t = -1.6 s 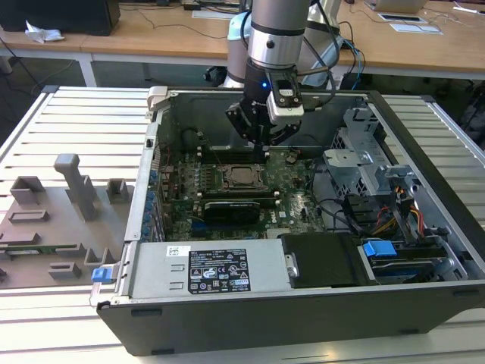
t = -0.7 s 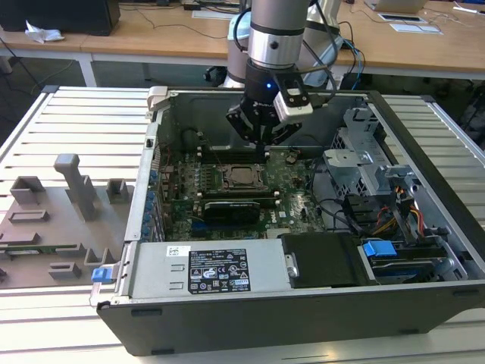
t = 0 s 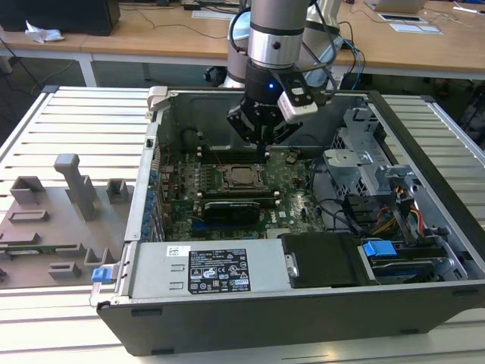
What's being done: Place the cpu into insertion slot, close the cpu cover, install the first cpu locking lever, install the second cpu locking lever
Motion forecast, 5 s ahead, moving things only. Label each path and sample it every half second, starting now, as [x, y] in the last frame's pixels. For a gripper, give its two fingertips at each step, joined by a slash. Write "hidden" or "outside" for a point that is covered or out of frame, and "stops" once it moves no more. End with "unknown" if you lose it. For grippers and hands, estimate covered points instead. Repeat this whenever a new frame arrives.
gripper: [260, 160]/[259, 160] [260, 158]/[260, 158] [259, 150]/[258, 150] [258, 150]/[258, 150] [258, 150]/[258, 150] [258, 150]/[258, 150] [256, 150]/[256, 150] [252, 150]/[252, 150] [246, 150]/[246, 150] [239, 150]/[239, 150] [236, 150]/[235, 150]

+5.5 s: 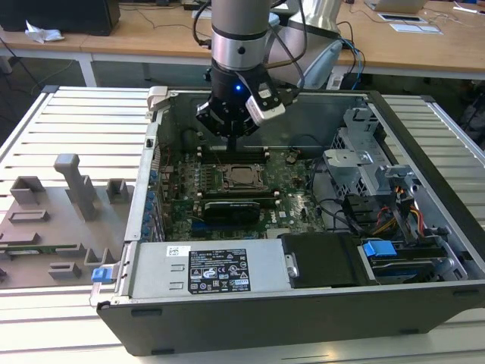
gripper: [230, 150]/[230, 150] [227, 150]/[226, 150] [221, 150]/[221, 150] [220, 149]/[220, 149] [219, 149]/[219, 149] [218, 147]/[218, 147] [210, 147]/[210, 147] [205, 147]/[204, 147] stops

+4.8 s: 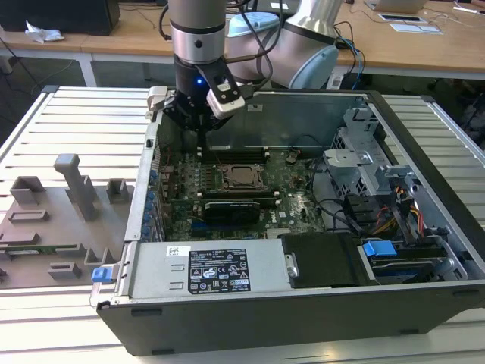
metal cpu locking lever: [217, 157] [217, 157] [217, 157] [217, 157] [217, 156] [218, 156] [220, 155] [224, 155] [235, 158] stops
gripper: [202, 145]/[202, 145] [202, 145]/[201, 145] [202, 146]/[201, 146] [202, 146]/[201, 146] [202, 143]/[202, 143] [207, 144]/[207, 144] [214, 145]/[213, 145] [219, 145]/[219, 145] [225, 145]/[225, 145] [229, 145]/[229, 145] [230, 145]/[230, 145]

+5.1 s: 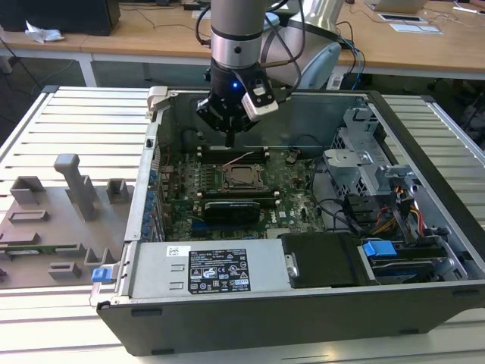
gripper: [230, 145]/[230, 145] [230, 146]/[230, 146] [230, 146]/[230, 146] [230, 146]/[230, 146] [230, 147]/[230, 147] [230, 148]/[230, 148] [230, 150]/[229, 149] [229, 149]/[229, 149] [229, 149]/[229, 149] [229, 153]/[229, 153] [229, 155]/[229, 155]

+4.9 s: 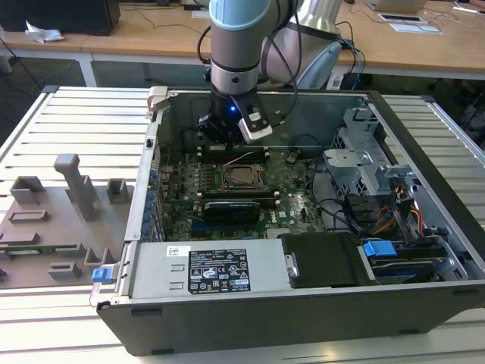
gripper: [229, 155]/[229, 155] [229, 157]/[229, 157] [229, 158]/[229, 158] [229, 159]/[228, 159] [229, 160]/[228, 160] [229, 157]/[229, 157] [229, 158]/[229, 158] [235, 159]/[234, 159] [240, 159]/[240, 159] [244, 159]/[244, 159] [248, 160]/[248, 160]

